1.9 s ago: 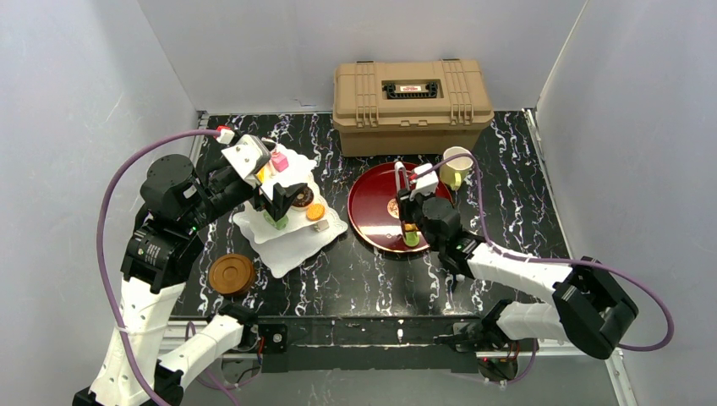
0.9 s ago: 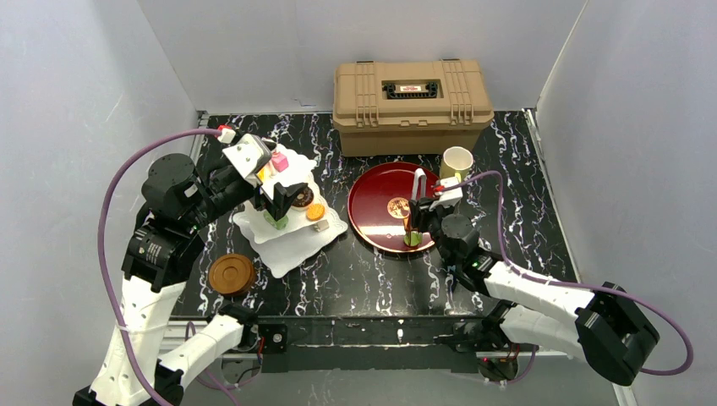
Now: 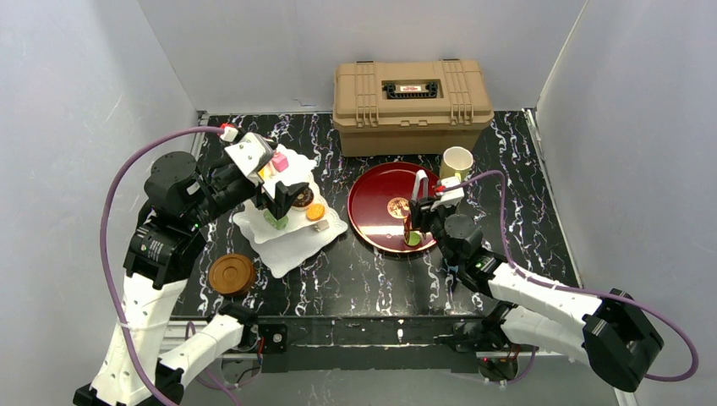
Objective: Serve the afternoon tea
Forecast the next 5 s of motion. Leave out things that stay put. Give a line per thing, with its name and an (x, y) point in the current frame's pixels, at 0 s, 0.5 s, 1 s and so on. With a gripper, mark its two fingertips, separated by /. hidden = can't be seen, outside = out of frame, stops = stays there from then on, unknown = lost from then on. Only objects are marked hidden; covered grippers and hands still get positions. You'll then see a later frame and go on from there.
metal serving tongs: (416, 205) (415, 205) (416, 207) (414, 207) (409, 201) (387, 166) (339, 136) (292, 142) (285, 137) stops
green macaron: (413, 239) (413, 239) (413, 239) (413, 239) (409, 232) (385, 200) (337, 176) (299, 182) (290, 176) (286, 173) (285, 173)
robot's left gripper: (279, 145)/(309, 181) (281, 145)/(310, 182) (282, 145)/(312, 182) (282, 145)/(312, 182) (282, 145)/(312, 182) (272, 139)/(305, 173) (258, 136)/(296, 166) (235, 131)/(280, 155) (236, 134)/(281, 157) (235, 134)/(280, 157) (225, 118)/(273, 139)
robot's right gripper: (411, 200)/(426, 196) (410, 199)/(425, 195) (409, 202)/(425, 198) (408, 202)/(422, 198) (404, 199)/(417, 195) (382, 156)/(396, 149) (324, 135)/(337, 125) (281, 143)/(293, 131) (274, 137)/(287, 126) stops

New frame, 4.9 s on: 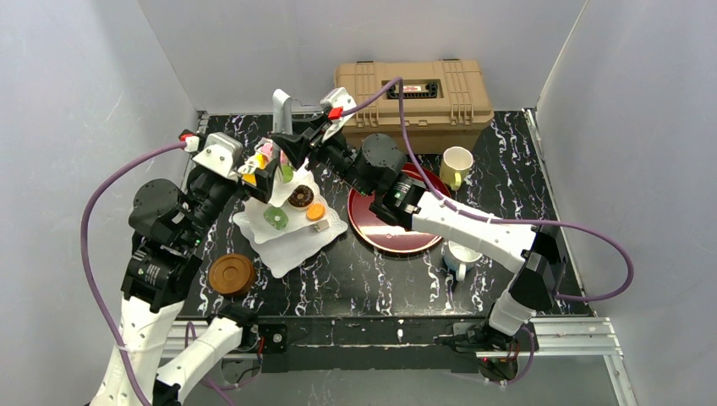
metal serving tongs: (283, 135) (282, 137) (281, 141) (294, 142) (329, 146) (379, 167) (401, 183) (411, 193) (417, 197) stops
robot's left gripper: (234, 131)/(279, 154) (224, 84)/(274, 103) (230, 93)/(279, 117) (234, 99)/(281, 123) (236, 100)/(283, 124) (236, 105)/(283, 129) stops
robot's right gripper: (273, 134)/(286, 123) (274, 138)/(286, 127) (271, 139)/(285, 126) (279, 145)/(294, 131) (320, 131)/(336, 118) (373, 162)/(390, 153) (394, 178)/(411, 172) (408, 187)/(425, 183) (409, 188)/(428, 184) stops

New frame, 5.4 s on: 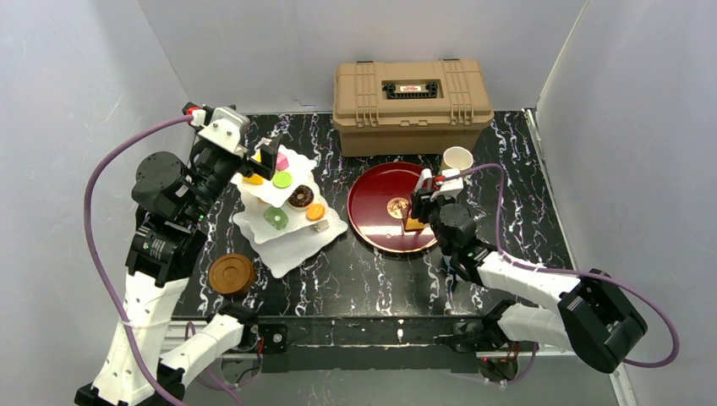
metal serving tongs: (417, 200) (387, 198) (356, 213) (324, 228) (300, 238) (303, 230) (326, 209) (372, 173) (380, 182) (383, 199) (385, 205)
orange rectangular biscuit: (413, 224) (385, 222) (352, 234) (320, 245) (296, 253) stops
robot's left gripper: (236, 106)/(282, 132) (234, 110)/(281, 136) (231, 119)/(277, 145) (230, 122)/(276, 147) (232, 122)/(278, 147) (258, 141)/(295, 174) (265, 145)/(300, 179) stops
robot's right gripper: (412, 192)/(428, 190) (379, 192)/(393, 186) (318, 233)/(331, 221) (290, 233)/(302, 221) (285, 233)/(297, 221) (284, 232)/(299, 218) (321, 221)/(331, 212) (373, 171)/(385, 167) (377, 185)/(386, 181) (372, 197)/(380, 192) (363, 196)/(387, 184)

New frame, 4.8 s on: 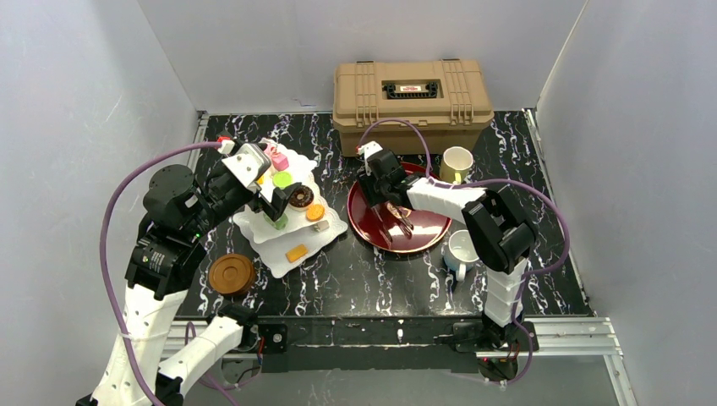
green macaron: (282, 179) (282, 179) (282, 179) (282, 179) (282, 179) (282, 179) (283, 180) (284, 181) (286, 177) (289, 164) (287, 141)
orange rectangular biscuit: (296, 253) (296, 253) (296, 253) (296, 253) (296, 253) (296, 253) (296, 253) (296, 253) (298, 251) (303, 245) (303, 216)
white tiered dessert stand: (287, 210) (287, 210) (287, 210) (287, 210) (287, 210) (287, 210) (287, 210) (287, 210) (287, 208) (287, 202) (285, 175)
robot's left gripper: (269, 145)/(302, 181) (265, 148)/(298, 182) (200, 162)/(246, 185) (190, 175)/(230, 192) (221, 170)/(260, 191) (254, 131)/(281, 147) (258, 131)/(277, 149) (270, 146)/(275, 152) (273, 148)/(275, 150) (274, 132)/(275, 133) (272, 104)/(272, 105)
robot's right gripper: (367, 197)/(382, 190) (354, 175)/(382, 162) (349, 228)/(375, 209) (350, 248)/(370, 232) (335, 273)/(350, 258) (331, 268)/(346, 253) (334, 265)/(350, 250) (339, 262)/(356, 246) (343, 261)/(360, 245) stops

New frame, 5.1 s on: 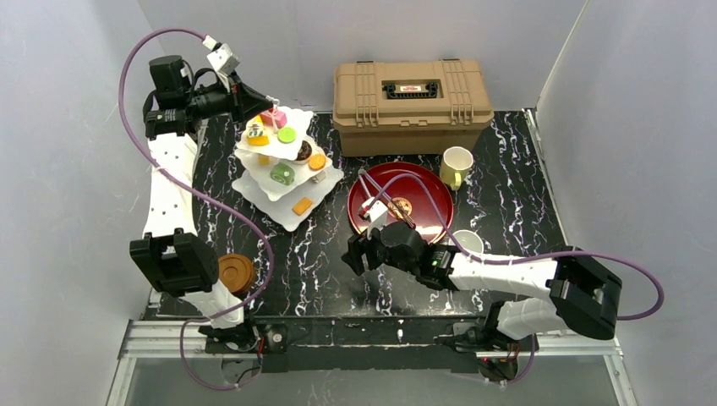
robot's left gripper: (272, 102)/(273, 103) (267, 103)/(275, 115) (246, 81)/(271, 111) (196, 158)/(227, 184) (205, 257)/(219, 287) (229, 258)/(234, 291) (247, 253)/(250, 284) (231, 252)/(234, 283) (237, 256)/(239, 276) (251, 242)/(252, 250) (248, 235)/(251, 253)
robot's right gripper: (342, 256)/(359, 242) (342, 255)/(360, 241) (344, 251)/(363, 236) (352, 252)/(375, 235) (353, 251)/(377, 233) (354, 253)/(378, 235) (353, 255)/(377, 238) (353, 254)/(377, 237) (354, 251)/(379, 235) (356, 247)/(381, 231) (349, 252)/(373, 237)

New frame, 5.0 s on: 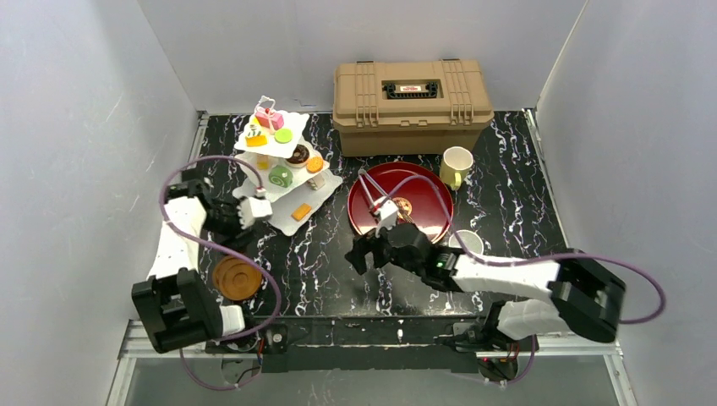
round wooden coaster: (236, 277) (236, 277) (247, 281) (255, 285) (258, 289) (259, 289) (259, 289) (258, 290) (260, 290) (280, 285) (299, 279)
round wooden coaster: (236, 278) (236, 278) (253, 278) (264, 279) stops
robot's left gripper: (241, 231)/(245, 250) (200, 249)/(207, 266) (222, 255)/(226, 271) (252, 251)/(255, 266) (225, 231)/(230, 249) (239, 258)/(241, 277) (253, 262)/(254, 282) (253, 253)/(255, 271) (230, 226)/(235, 245) (229, 230)/(235, 249) (231, 234)/(236, 253)
robot's right gripper: (345, 255)/(369, 239) (282, 265)/(299, 252) (302, 243)/(320, 233) (309, 257)/(327, 248) (283, 276)/(299, 261) (273, 288)/(289, 271) (268, 286)/(283, 271) (273, 281)/(287, 268) (269, 291)/(286, 269) (291, 277)/(309, 258) (333, 260)/(352, 244)

